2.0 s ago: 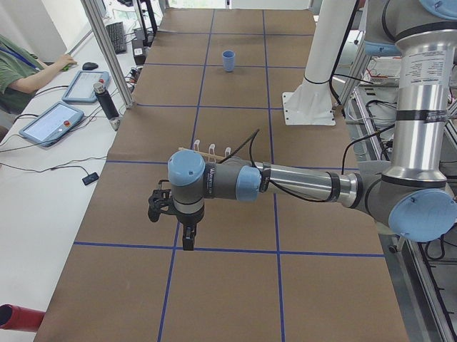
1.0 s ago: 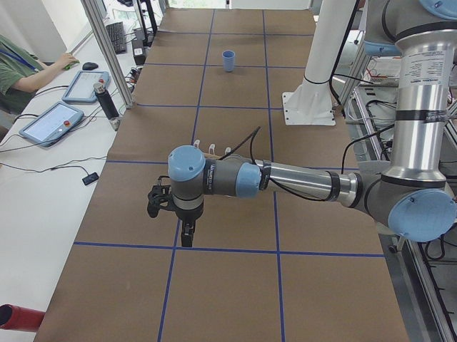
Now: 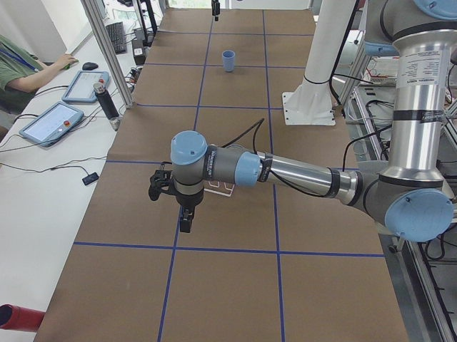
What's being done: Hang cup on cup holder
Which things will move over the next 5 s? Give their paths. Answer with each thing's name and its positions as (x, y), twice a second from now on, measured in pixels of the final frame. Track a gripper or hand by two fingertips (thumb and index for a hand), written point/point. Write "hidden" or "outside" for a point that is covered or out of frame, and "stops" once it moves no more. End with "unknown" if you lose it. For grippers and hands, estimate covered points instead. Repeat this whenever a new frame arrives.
light blue cup: (228, 61) (228, 61) (228, 61) (228, 61) (228, 61) (228, 60) (228, 59) (221, 57) (222, 50) (225, 43) (227, 35)
robot's left gripper: (187, 230)/(193, 205) (188, 231)/(193, 206) (189, 232)/(194, 207) (190, 233)/(195, 208) (190, 233)/(195, 209) (190, 233)/(195, 209) (190, 230)/(196, 205) (189, 188)/(194, 165) (190, 163)/(192, 141) (197, 138)/(198, 116) (207, 104)/(205, 82)
robot's right gripper: (216, 24)/(213, 19) (220, 44)/(218, 40) (223, 50)/(221, 46) (225, 54)/(223, 49) (227, 56)/(225, 52) (227, 57)/(226, 56) (227, 55)/(226, 55) (219, 53)/(219, 53) (218, 48)/(218, 48) (221, 41)/(221, 42) (227, 37)/(226, 37)

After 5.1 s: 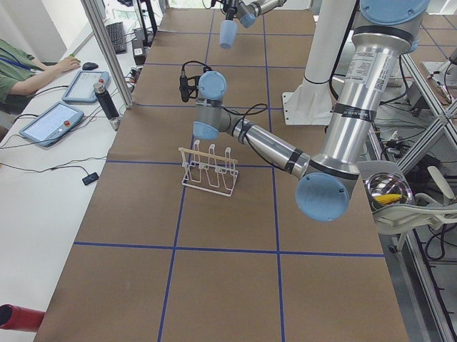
light blue cup: (228, 34) (233, 27) (239, 20) (243, 18) (246, 16) stops
robot's left gripper: (208, 101)/(207, 79) (218, 77)/(216, 55) (229, 51)/(225, 30) (240, 41)/(235, 22) (247, 37)/(242, 19) (249, 35)/(243, 17) (248, 36)/(243, 17) (249, 34)/(244, 18) stops
robot's right gripper: (227, 36)/(227, 37) (232, 32)/(232, 32) (238, 27)/(238, 27) (244, 25)/(244, 26) (245, 26)/(244, 27) (245, 27)/(245, 28) (248, 28)/(247, 28) (249, 29)/(248, 29) (249, 29)/(248, 30) (248, 26)/(247, 31) (249, 17)/(243, 34)

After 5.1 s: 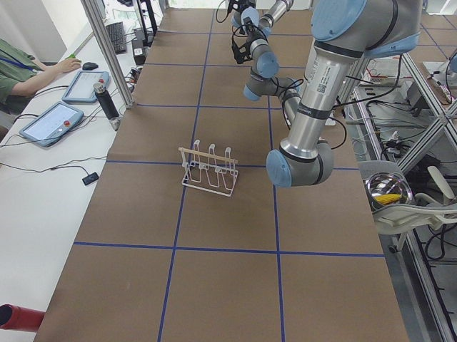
light blue cup: (249, 18) (245, 22) (233, 36) (216, 56) (199, 76) (197, 92) (195, 108) (194, 121) (194, 126) (194, 132) (196, 136)
human hand on the right: (74, 59)/(82, 63) (74, 59)/(82, 63) (74, 59)/(82, 63) (75, 59)/(82, 63) (75, 59)/(82, 63) (75, 59)/(82, 62) (74, 58)/(83, 62) (72, 58)/(80, 62) (59, 63)/(64, 68) (49, 66)/(52, 73) (49, 66)/(52, 73)
robot's left gripper: (250, 34)/(246, 20) (248, 35)/(245, 22) (227, 47)/(225, 32) (206, 64)/(206, 49) (195, 78)/(197, 64) (192, 98)/(196, 86) (191, 110)/(196, 100) (189, 119)/(194, 110) (187, 126)/(193, 116) (187, 129)/(192, 120) (189, 133)/(194, 124)
robot's right gripper: (249, 17)/(243, 35) (240, 17)/(235, 32) (222, 18)/(216, 28) (200, 19)/(196, 21) (190, 13)/(187, 6) (199, 16)/(195, 8) (208, 18)/(205, 11) (211, 19)/(209, 13) stops

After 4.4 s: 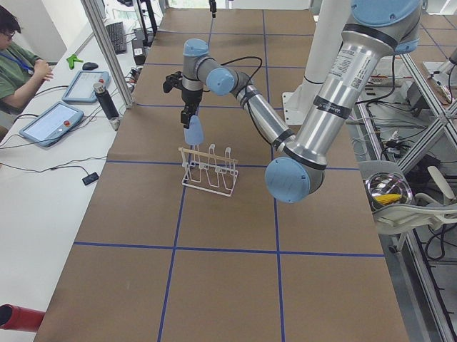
light blue cup: (193, 130) (195, 135) (197, 140) (199, 151) stops
robot's left gripper: (187, 128)/(192, 119) (188, 132)/(194, 123) (190, 137)/(196, 128) (188, 140)/(196, 127) (179, 144)/(187, 131) (173, 166)/(182, 149) (177, 219)/(183, 196) (197, 260)/(199, 234) (198, 264)/(200, 237) (194, 254)/(197, 228) (194, 252)/(197, 227)
robot's right gripper: (212, 19)/(210, 13) (213, 19)/(210, 14) (213, 19)/(211, 14) (215, 19)/(212, 14) (215, 18)/(213, 12) (215, 16)/(213, 9) (217, 12)/(216, 6) stops

